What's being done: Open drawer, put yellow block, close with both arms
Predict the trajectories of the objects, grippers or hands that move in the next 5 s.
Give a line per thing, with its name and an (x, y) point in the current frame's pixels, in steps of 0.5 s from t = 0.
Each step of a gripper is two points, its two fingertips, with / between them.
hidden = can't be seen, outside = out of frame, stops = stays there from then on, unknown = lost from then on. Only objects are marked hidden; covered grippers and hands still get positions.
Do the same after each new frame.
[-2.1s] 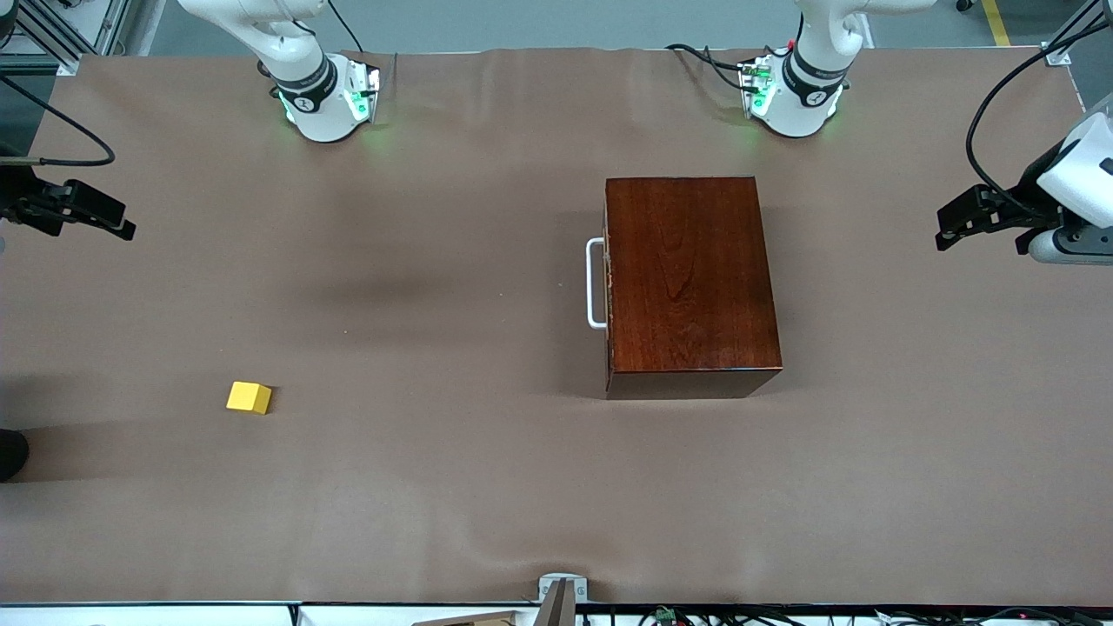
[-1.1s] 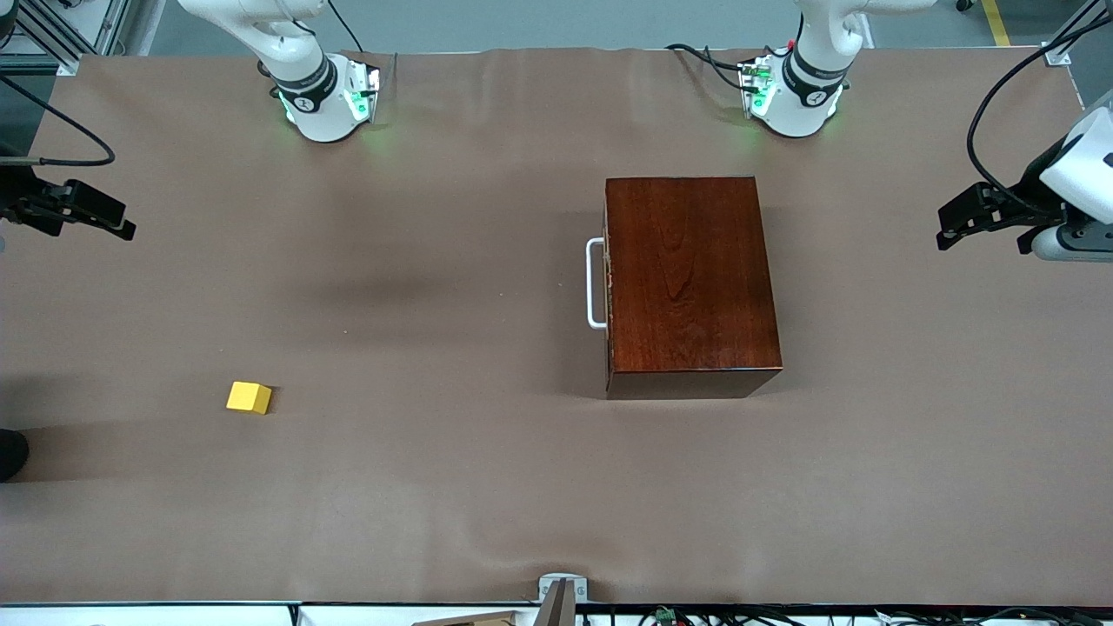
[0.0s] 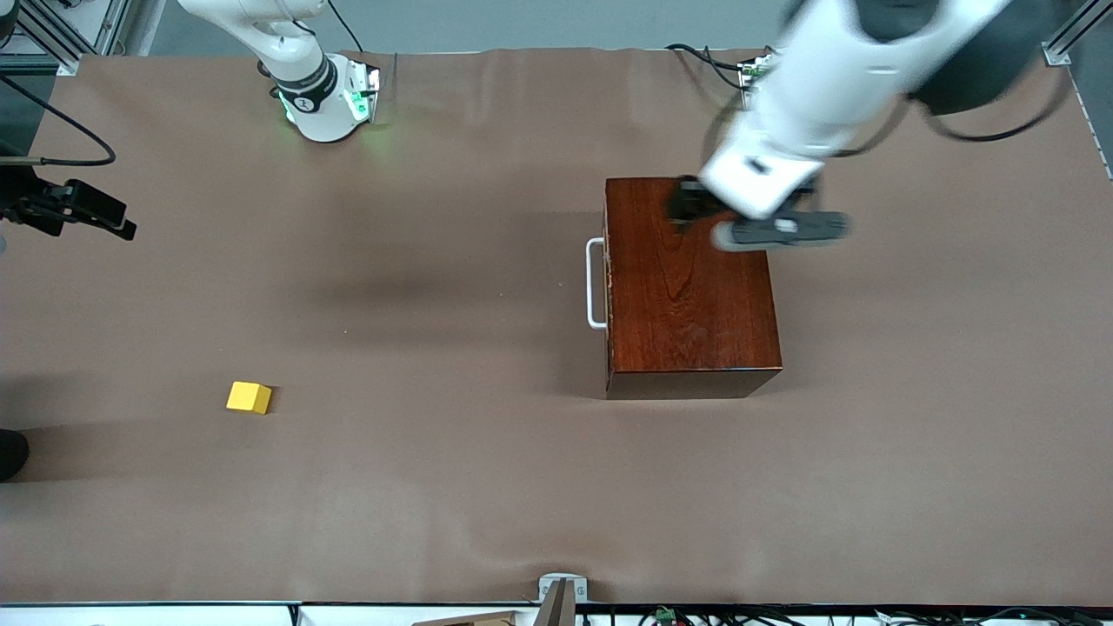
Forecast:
wooden drawer with white handle: (678, 285) (678, 285) (678, 285) (678, 285) (678, 285) (678, 285) (678, 285) (678, 285) (678, 285) (658, 285) (649, 285)
robot's left gripper: (682, 229)/(748, 225) (542, 226)/(602, 218) (534, 260)/(586, 253) (527, 279)/(578, 278) (537, 281)/(587, 281) (541, 282)/(590, 281) (543, 284)/(591, 284) (547, 289)/(594, 288) (542, 293)/(590, 291) (518, 293)/(566, 292) (505, 289)/(554, 288)
robot's right gripper: (63, 229)/(131, 233) (63, 229)/(131, 233) (64, 229)/(131, 233) (65, 231)/(133, 234) (96, 283)/(158, 288) (115, 323)/(175, 328) (142, 365)/(198, 370) (161, 384)/(213, 390) (171, 394)/(221, 400) (177, 392)/(226, 398) (207, 390)/(254, 394)

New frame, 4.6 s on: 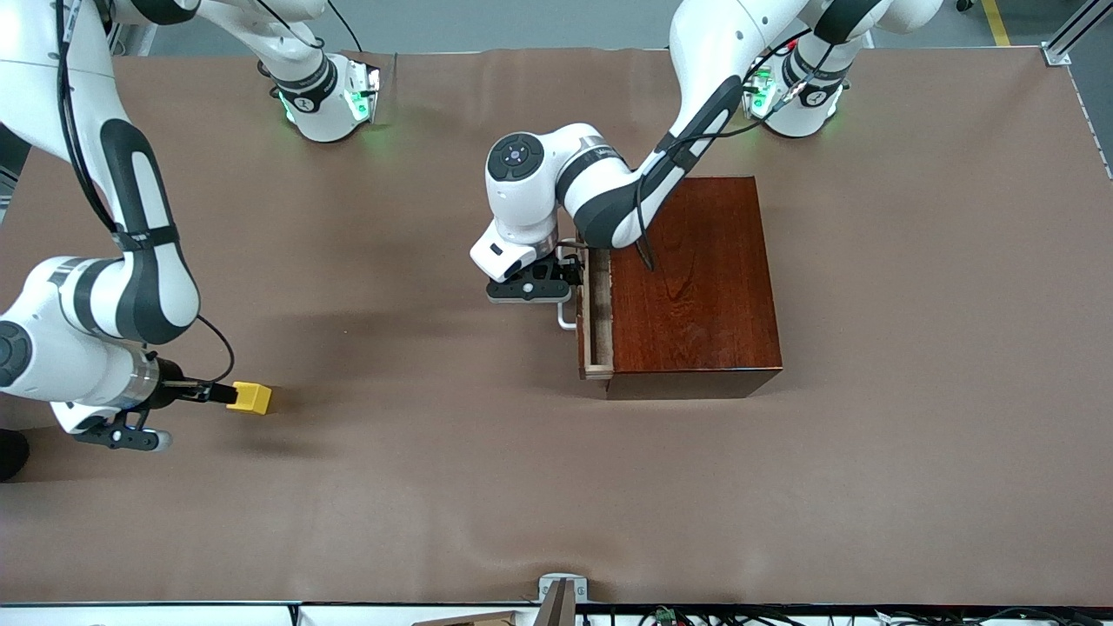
yellow block: (249, 398) (249, 398) (249, 398) (249, 398) (248, 398) (244, 401) (238, 409) stops
wooden drawer with white handle: (652, 285) (648, 285) (644, 285) (641, 285) (640, 285) (637, 285) (630, 285) (622, 285) (610, 285) (598, 285) (584, 285)
robot's left gripper: (513, 292)/(562, 291) (504, 288)/(553, 288) (503, 287)/(551, 287) (501, 286)/(549, 286) (501, 286)/(549, 285) (501, 286)/(549, 285) (500, 283)/(548, 281) (485, 280)/(534, 280) (473, 277)/(523, 279) (464, 275)/(513, 278) (434, 262)/(485, 267)
robot's right gripper: (182, 391)/(231, 397) (216, 392)/(262, 396) (219, 396)/(264, 400) (226, 400)/(270, 404) (237, 402)/(263, 404) (235, 401)/(262, 399) (230, 417)/(258, 413) (218, 424)/(248, 420) stops

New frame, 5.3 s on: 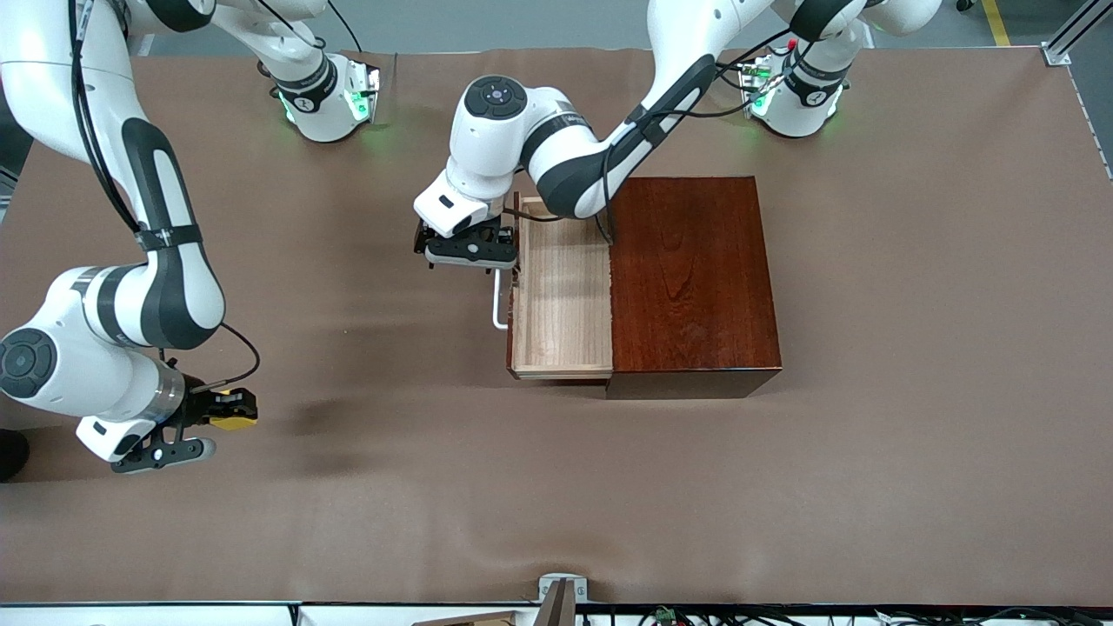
yellow block: (233, 409) (253, 395) (342, 358) (460, 311) (529, 278) (548, 273) (552, 277) (556, 281) (554, 294) (557, 295) (566, 287)
robot's left gripper: (432, 265)/(484, 269) (529, 259)/(593, 249) (764, 278)/(837, 274) (863, 281)/(936, 273) (890, 287)/(960, 277) (917, 293)/(985, 284) (924, 294)/(992, 285) (920, 291)/(991, 288) stops
robot's right gripper: (222, 419)/(252, 413) (241, 403)/(272, 398) (327, 367)/(360, 365) (444, 318)/(479, 317) (511, 283)/(543, 284) (529, 279)/(561, 280) (538, 279)/(568, 269) (546, 287)/(569, 265) (559, 311)/(569, 284) (564, 310)/(566, 282) (573, 301)/(572, 275)

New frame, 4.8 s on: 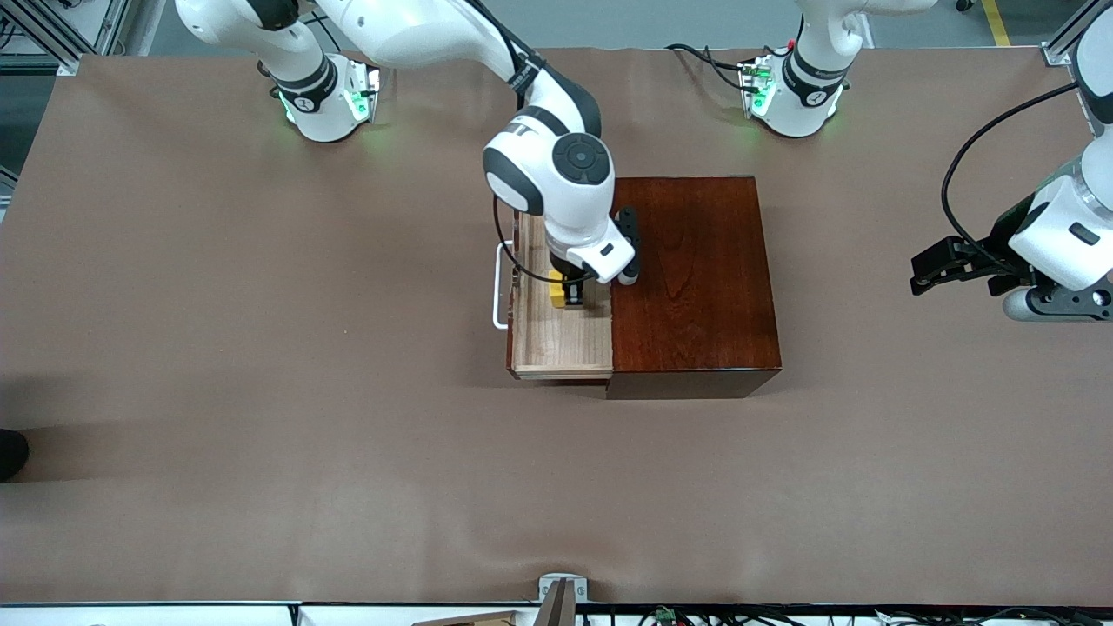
robot's left gripper: (917, 289)/(989, 290) (917, 289)/(989, 290) (917, 289)/(989, 290) (905, 287)/(977, 289) (883, 283)/(955, 288) (860, 279)/(932, 287) (778, 247)/(846, 266) (619, 187)/(672, 224) (494, 187)/(512, 234) (496, 232)/(493, 279) (490, 246)/(484, 292)
robot's right gripper: (570, 303)/(570, 277) (573, 305)/(571, 271) (571, 309)/(570, 264) (558, 297)/(559, 249) (476, 335)/(492, 283) (341, 376)/(378, 324) (226, 389)/(277, 344) (118, 368)/(176, 333) (71, 341)/(134, 312) (85, 309)/(151, 289) (72, 257)/(140, 248)

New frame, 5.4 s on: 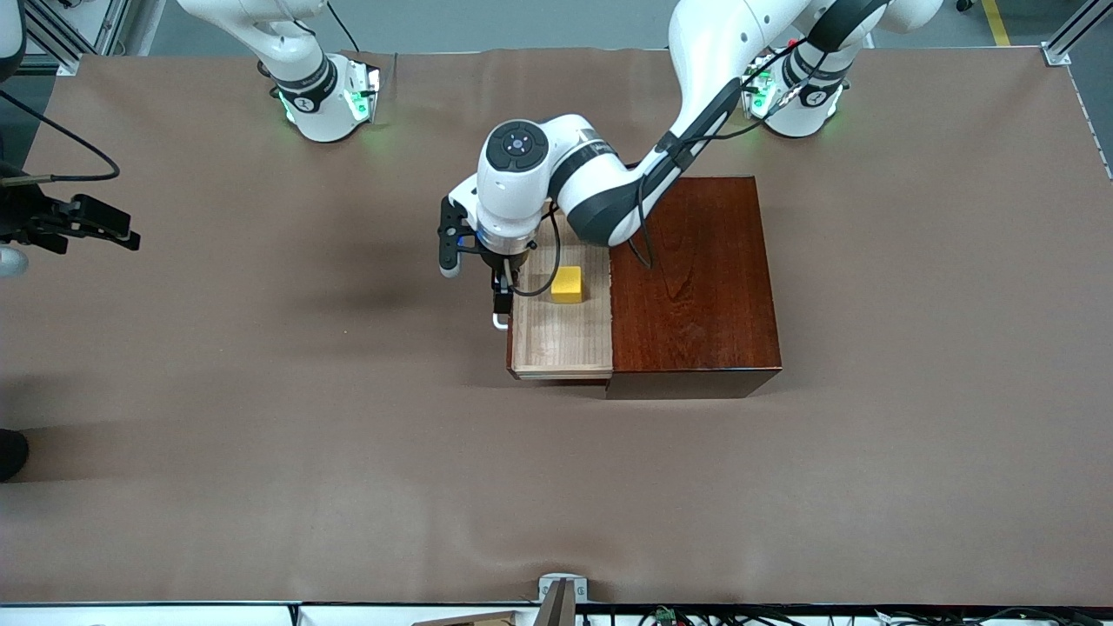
yellow block: (567, 285) (567, 285) (577, 285) (588, 285) (596, 285) (606, 285) hidden hidden hidden hidden hidden
wooden drawer with white handle: (584, 285) (584, 285) (596, 285) (609, 285) (617, 285) (628, 285) (654, 285) (678, 285) stops
robot's left gripper: (498, 262)/(499, 307) (495, 258)/(493, 303) (504, 260)/(502, 305) (524, 256)/(522, 302) (538, 262)/(536, 308) (542, 262)/(541, 309) (569, 262)/(570, 309) (602, 261)/(605, 309) (601, 262)/(605, 310) (567, 300)/(585, 345) (715, 319)/(777, 362)

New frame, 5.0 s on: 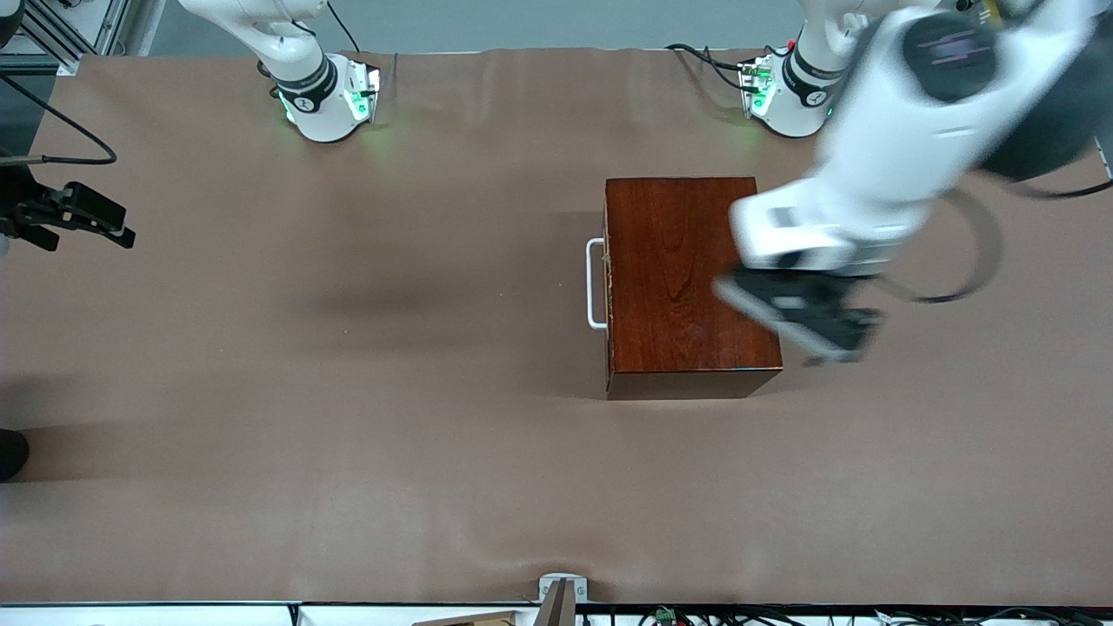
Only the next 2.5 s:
robot's left gripper: (741, 319)/(807, 361) (898, 256)/(978, 283) (937, 253)/(1015, 251) (930, 249)/(1004, 247) (942, 245)/(1016, 246) (939, 245)/(1014, 246)

